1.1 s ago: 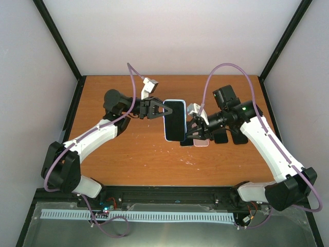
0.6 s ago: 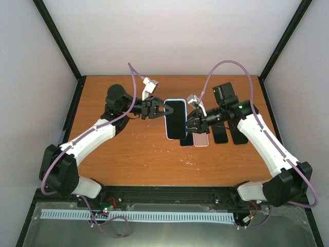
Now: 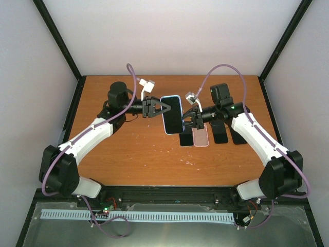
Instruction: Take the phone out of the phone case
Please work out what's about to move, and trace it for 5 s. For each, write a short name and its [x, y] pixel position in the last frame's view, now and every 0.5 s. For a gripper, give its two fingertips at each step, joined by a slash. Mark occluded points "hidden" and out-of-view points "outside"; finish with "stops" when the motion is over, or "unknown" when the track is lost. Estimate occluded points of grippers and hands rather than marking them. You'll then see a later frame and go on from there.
black-screened phone with blue edges: [172, 115] [175, 121] [179, 122] [182, 122] [181, 123] [180, 123] [179, 123] [168, 113] [149, 110] [141, 126] [145, 132]
light blue phone case: [172, 115] [175, 121] [179, 122] [182, 122] [182, 123] [180, 123] [181, 122] [185, 121] [183, 121] [174, 129] [171, 135]
robot's left gripper: [170, 106]/[170, 108] [155, 109]/[165, 112] [169, 129]/[180, 137] [174, 127]/[184, 136] [178, 127]/[186, 134] [177, 126]/[183, 133] [178, 126]/[178, 127] [172, 122]/[173, 123] [150, 113]/[151, 114] [139, 133]/[141, 134] [144, 137]/[146, 137]
robot's right gripper: [177, 122]/[177, 121] [179, 128]/[180, 128] [182, 129]/[183, 129] [183, 129]/[184, 129] [183, 129]/[184, 129] [182, 130]/[183, 130] [180, 128]/[181, 129] [181, 127]/[181, 127] [186, 127]/[187, 127] [174, 139]/[175, 139] [170, 140]/[177, 142]

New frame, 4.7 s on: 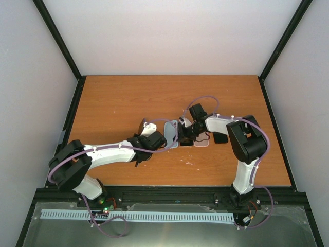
black-screened phone with blue edges: [141, 131] [148, 132] [153, 135] [154, 137] stops
robot's left gripper: [141, 136]/[142, 136] [146, 137]/[147, 138] [153, 143]/[157, 145] [154, 146]/[161, 149] [149, 137]/[165, 142] [151, 129]/[168, 133] [142, 127]/[159, 128] [147, 129]/[163, 131] [145, 129]/[161, 131] [140, 103]/[159, 106] [111, 88]/[133, 90]
robot's right gripper: [173, 140]/[174, 141] [170, 137]/[180, 139] [179, 126]/[188, 128] [179, 125]/[189, 127] [183, 122]/[192, 125] [186, 119]/[195, 122] [188, 119]/[196, 122] [188, 118]/[197, 121] [188, 118]/[197, 121] [203, 103]/[216, 102] [219, 88]/[240, 86]

